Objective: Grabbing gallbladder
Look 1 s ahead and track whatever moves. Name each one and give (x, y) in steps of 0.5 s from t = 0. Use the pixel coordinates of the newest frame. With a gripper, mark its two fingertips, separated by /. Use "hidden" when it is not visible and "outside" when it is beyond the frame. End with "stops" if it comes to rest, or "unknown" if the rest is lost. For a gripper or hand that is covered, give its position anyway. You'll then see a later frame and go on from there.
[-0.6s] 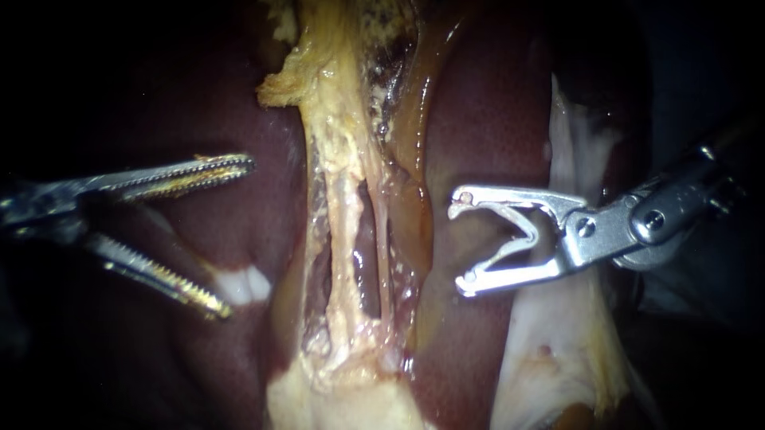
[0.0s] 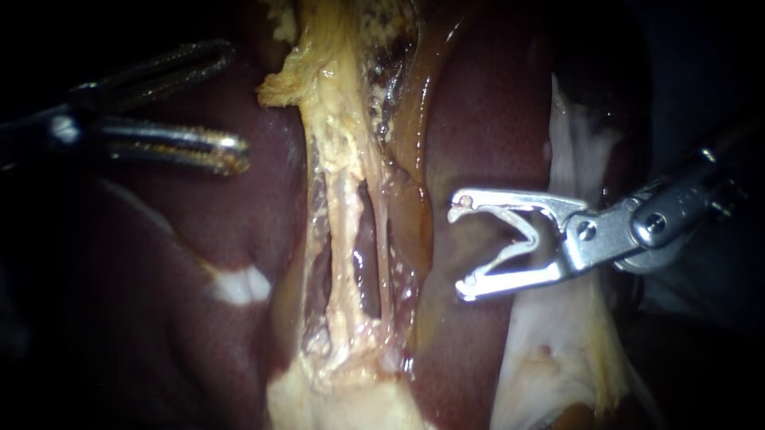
left gripper: (232, 50)/(247, 156) (289, 39)/(314, 117) (316, 56)/(327, 83)

